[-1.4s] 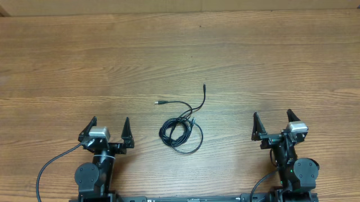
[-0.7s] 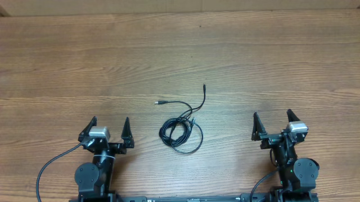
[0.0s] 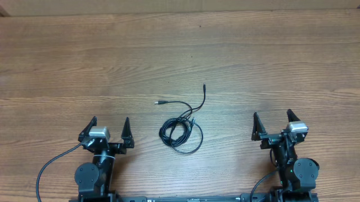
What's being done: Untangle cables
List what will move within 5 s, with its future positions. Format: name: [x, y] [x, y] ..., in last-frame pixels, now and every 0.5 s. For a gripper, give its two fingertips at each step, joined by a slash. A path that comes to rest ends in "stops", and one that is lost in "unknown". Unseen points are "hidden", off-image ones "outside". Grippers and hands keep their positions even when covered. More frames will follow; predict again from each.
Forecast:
robot's left gripper: [97, 118]/[127, 119] [97, 118]/[127, 119] [97, 118]/[127, 119] [97, 118]/[127, 119] [97, 118]/[127, 119] [97, 118]/[127, 119] [102, 117]/[131, 119] [108, 114]/[135, 117] [120, 99]/[145, 106] [129, 105]/[148, 102] [139, 115]/[155, 111]

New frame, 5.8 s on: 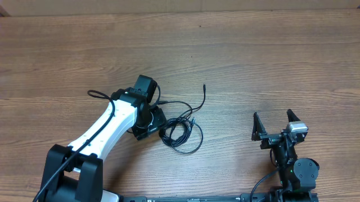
tangled black cable bundle: [181, 127] [179, 126] [178, 125] [178, 125] [178, 122] [178, 118] [174, 117] stops
robot's left gripper: [149, 135]/[164, 127] [155, 126]/[170, 125] [154, 122]/[165, 126] [160, 119]/[167, 122] [162, 120]/[167, 122] [165, 121]/[165, 121] [155, 124]/[164, 123] [154, 121]/[165, 122] [155, 122]/[167, 125] [156, 123]/[166, 126] [160, 124]/[163, 125]

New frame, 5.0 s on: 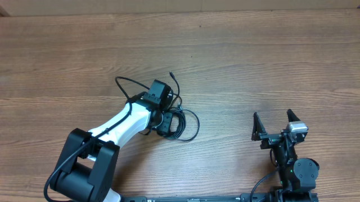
tangled black cable bundle: [174, 118] [176, 95] [179, 82] [184, 82] [190, 83] [205, 86] [211, 86] [211, 85] [211, 83] [212, 92] [214, 100]
robot's left gripper: [160, 124]/[163, 125] [158, 108]/[158, 108] [166, 88]/[166, 88] [171, 86]/[171, 86] [174, 85]/[174, 85] [188, 90]/[189, 90] [205, 96]/[205, 96] [214, 104]/[214, 104] [203, 86]/[204, 86] [198, 94]/[198, 95] [200, 99]/[200, 99]
robot's right gripper: [257, 114]/[287, 110] [257, 114]/[287, 110] [257, 114]/[287, 110] [255, 114]/[284, 110] [239, 128]/[243, 124] [246, 120]/[240, 127] [235, 119]/[231, 128] [235, 121]/[234, 124] [233, 126]/[233, 127] [236, 122]/[236, 128] [233, 121]/[232, 128]

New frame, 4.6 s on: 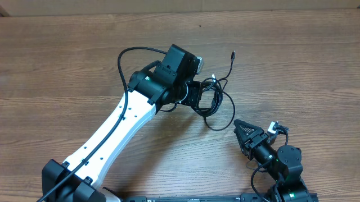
tangled black cable bundle: [213, 96] [214, 102] [228, 120] [229, 124] [229, 127] [231, 124] [233, 117] [235, 109] [229, 113] [213, 98] [203, 97]
robot's left gripper: [198, 95]/[198, 95] [200, 100]/[200, 100] [213, 115]/[213, 115] [211, 123]/[211, 123] [213, 126]/[213, 126] [214, 123]/[215, 123] [215, 109]/[215, 109] [221, 105]/[222, 105] [227, 111]/[228, 111] [211, 94]/[211, 94] [200, 86]/[200, 86]
robot's right gripper: [235, 122]/[236, 129] [233, 120]/[230, 129] [241, 114]/[233, 126] [251, 109]/[244, 118] [246, 113]/[245, 114] [242, 113]/[242, 113] [242, 114]/[242, 114] [239, 116]/[239, 116] [227, 108]/[227, 108] [223, 101]/[229, 106] [211, 107]/[219, 115]

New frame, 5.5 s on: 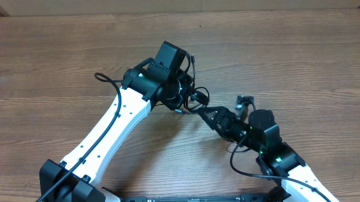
tangled black cable bundle: [192, 97] [190, 101] [190, 103] [187, 102] [183, 111] [176, 113] [141, 74] [159, 82] [176, 90] [191, 91] [203, 86]
robot's left gripper: [189, 92]/[189, 92] [186, 98]/[186, 98] [187, 99]/[187, 99] [182, 96]/[182, 96] [180, 72]/[180, 72] [164, 63]/[164, 63] [131, 55]/[131, 55] [152, 66]/[152, 66] [170, 69]/[170, 68] [183, 67]/[183, 67] [191, 69]/[191, 69]
robot's right gripper: [199, 111]/[209, 119] [192, 106]/[199, 109] [192, 105]/[195, 106] [185, 113]/[185, 113] [182, 141]/[182, 141] [185, 149]/[185, 149] [191, 150]/[194, 150] [184, 133]/[192, 134] [183, 128]/[196, 130] [179, 127]/[195, 126] [176, 111]/[197, 105]

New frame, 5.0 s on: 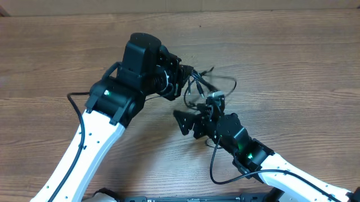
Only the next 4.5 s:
tangled black cable bundle: [203, 86] [186, 86] [170, 85] [155, 85] [148, 88] [148, 82] [143, 89] [140, 98] [138, 101] [138, 101]
robot's left gripper: [191, 69]/[191, 69] [207, 79]/[207, 79] [171, 49]/[171, 48] [122, 39]/[122, 39] [119, 47]/[119, 46] [109, 47]/[110, 47] [116, 57]/[117, 55] [141, 60]/[144, 58] [139, 65]/[144, 62] [128, 72]/[144, 61]
robot's right gripper: [176, 111]/[197, 105] [182, 102]/[195, 99] [177, 120]/[178, 120] [178, 126]/[179, 126] [181, 125]/[182, 125] [196, 122]/[199, 124] [196, 119]/[204, 124] [194, 117]/[205, 125] [191, 115]/[208, 127] [190, 114]/[207, 126]

